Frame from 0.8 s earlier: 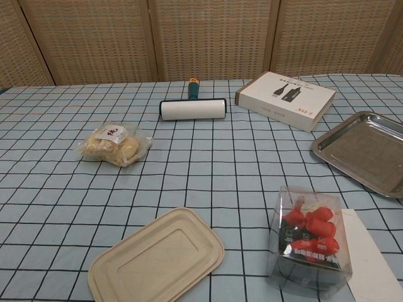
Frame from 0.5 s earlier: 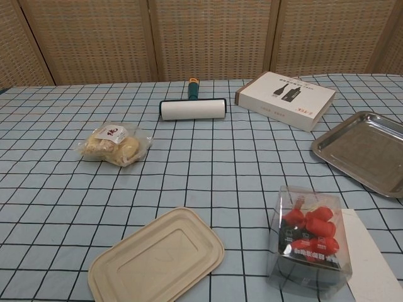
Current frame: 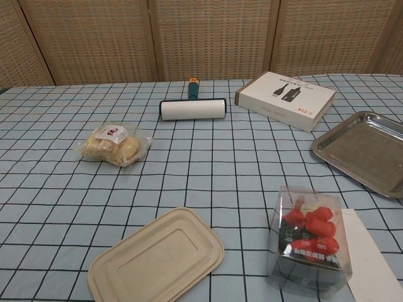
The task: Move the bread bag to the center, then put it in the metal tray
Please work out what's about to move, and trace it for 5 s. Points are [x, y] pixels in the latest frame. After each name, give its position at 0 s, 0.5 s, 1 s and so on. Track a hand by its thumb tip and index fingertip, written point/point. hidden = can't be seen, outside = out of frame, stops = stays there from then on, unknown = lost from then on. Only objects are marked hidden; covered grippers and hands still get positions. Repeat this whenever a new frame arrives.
clear plastic bag of bread: [115, 144] [115, 144] [115, 144] [114, 147] [125, 137] [181, 119] [241, 135] [251, 140] stops
left robot hand: outside [2, 142]/[47, 77] [64, 152]/[101, 106] [85, 157]/[111, 119] [110, 149]/[128, 115] [169, 132]/[183, 96] [225, 134]/[244, 87] [180, 123]/[206, 68] outside outside outside

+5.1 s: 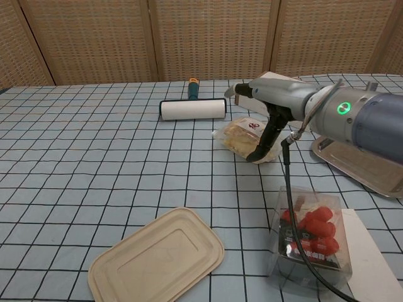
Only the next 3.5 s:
clear plastic bag of bread: [251, 140] [251, 140] [259, 149] [267, 150] [320, 110] [377, 102] [381, 125] [374, 132]
right robot hand: [247, 160]/[225, 96] [247, 157]/[230, 103] [246, 162]/[237, 126] [245, 162]/[241, 136] [290, 121]/[290, 94] [351, 110]/[354, 85] [369, 126]/[371, 85] [379, 130]/[371, 67]

